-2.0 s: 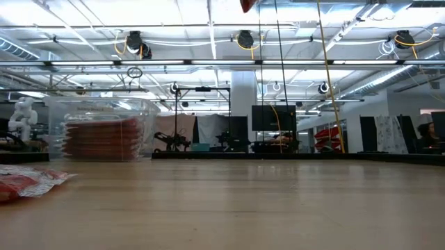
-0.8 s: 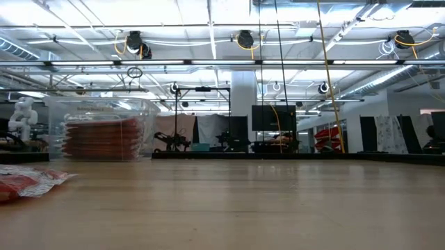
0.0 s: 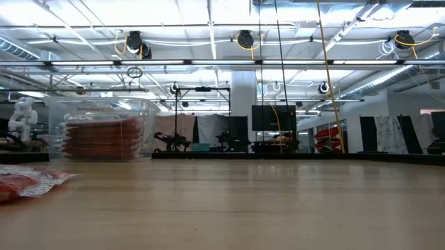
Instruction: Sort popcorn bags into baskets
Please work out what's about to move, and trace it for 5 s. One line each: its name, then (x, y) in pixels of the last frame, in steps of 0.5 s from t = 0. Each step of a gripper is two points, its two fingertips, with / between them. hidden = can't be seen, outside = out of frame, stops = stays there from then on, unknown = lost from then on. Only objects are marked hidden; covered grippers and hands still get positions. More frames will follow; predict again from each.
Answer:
red popcorn bag: hidden hidden hidden hidden hidden (241, 1) (243, 1) (243, 6) (193, 32) (150, 54) (125, 67)
robot's left gripper: outside outside outside outside outside outside outside outside (175, 16)/(176, 15) (141, 41)/(141, 40) (116, 53)/(116, 52)
robot's right gripper: outside outside outside outside outside outside outside outside/(284, 6) (282, 1)/(283, 16) (283, 20)/(286, 33) (284, 23)/(286, 36)

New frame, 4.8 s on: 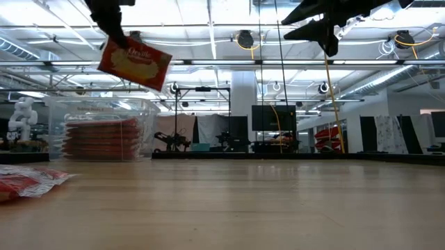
red popcorn bag: (135, 64) (115, 70) (112, 81) (111, 93) (108, 102) (105, 114) (104, 121) stops
robot's left gripper: (129, 47)/(129, 47) (110, 55)/(110, 55) (104, 66)/(104, 66) (107, 73)/(107, 72) (95, 86)/(96, 85) (94, 87)/(94, 86) (103, 84)/(105, 81) (101, 64)/(103, 61) (40, 31)/(42, 23) outside outside
robot's right gripper: (283, 24)/(286, 37) (284, 21)/(286, 34) (284, 21)/(286, 34) (284, 21)/(286, 34) (284, 24)/(286, 36) (283, 26)/(285, 38) (283, 26)/(285, 38) (283, 26)/(285, 38) (288, 14)/(288, 30) outside/(297, 15) outside/(305, 7)

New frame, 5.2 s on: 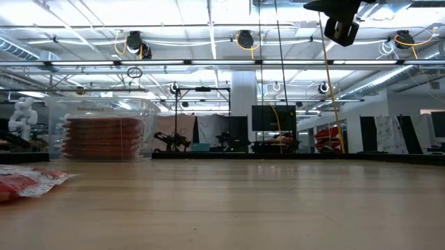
red popcorn bag: (17, 183) (23, 178) (38, 190) (42, 194) (43, 190) (97, 199) (134, 207) (143, 210) (147, 212) (149, 211) (127, 198)
robot's left gripper: outside outside outside outside outside outside (83, 135)/(83, 135) (88, 100)/(84, 96) (75, 156)/(13, 138) (98, 196)/(67, 194) (140, 156)/(140, 156)
robot's right gripper: outside/(307, 6) outside/(306, 8) outside/(303, 13) outside/(302, 13) outside/(302, 13) outside/(302, 14) (296, 18)/(297, 35) (314, 39)/(313, 59) (320, 35)/(317, 57) (323, 32)/(320, 55) (323, 33)/(320, 56)

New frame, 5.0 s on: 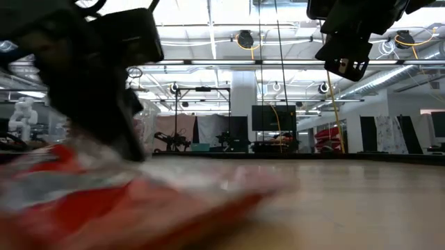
red popcorn bag: (122, 201) (199, 154) (224, 141) (229, 139) (245, 111) (261, 75) (261, 49) (253, 37) (241, 24) (237, 24) (227, 20)
robot's left gripper: (134, 163)/(134, 163) (187, 93)/(187, 93) (193, 94)/(193, 94) (199, 91)/(199, 91) (178, 52)/(183, 39) (180, 22)/(186, 7) (196, 5)/outside (198, 30)/(201, 9) (214, 40)/(215, 25) (219, 30)/(219, 28) (214, 22)/(214, 20)
robot's right gripper: (323, 32)/(320, 55) (303, 61)/(304, 80) (268, 82)/(275, 119) (277, 110)/(278, 125) (270, 93)/(271, 94) (291, 65)/(291, 65) (283, 44)/(283, 44) (276, 33)/(276, 33) (267, 25)/(267, 24) (261, 36)/(260, 33) (264, 31)/(262, 19)

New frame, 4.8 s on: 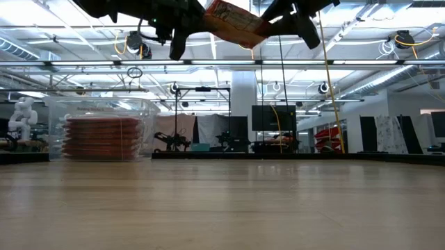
red popcorn bag: (235, 24) (212, 12) (180, 17) (160, 40) (143, 58) (126, 76) (109, 94) (112, 97) (114, 101) (113, 106) (107, 111)
robot's left gripper: (219, 27)/(219, 24) (196, 13)/(196, 10) (169, 11)/(169, 8) (155, 31)/(155, 29) (138, 58)/(139, 56) (112, 55)/(113, 53) (110, 79)/(111, 77) (110, 85)/(112, 82) (104, 91)/(112, 85) (103, 71)/(114, 66) (117, 54)/(120, 49)
robot's right gripper: (262, 34)/(260, 24) (269, 16)/(271, 7) (270, 9)/(275, 10) (271, 13)/(275, 18) (273, 16)/(277, 22) stops

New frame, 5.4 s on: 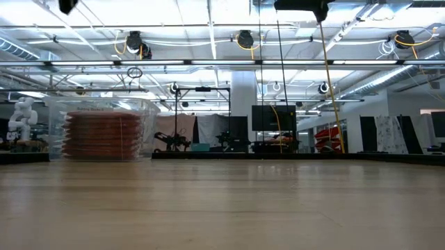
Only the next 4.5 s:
robot's left gripper: (113, 2)/(113, 1) (95, 5)/(94, 2) (129, 24)/(129, 24) (134, 50)/(134, 49) (128, 64)/(128, 64) (125, 77)/(125, 77) (124, 79)/(124, 79) (124, 80)/(124, 80) (122, 80)/(122, 80) (116, 62)/(116, 62)
robot's right gripper: (276, 9)/(276, 9) (283, 2)/(283, 2) (296, 30)/(296, 30) (321, 67)/(321, 67) (331, 75)/(331, 75) (336, 62)/(336, 62) (345, 58)/(345, 58) (359, 62)/(359, 62) (358, 65)/(358, 65) (356, 52)/(356, 52)

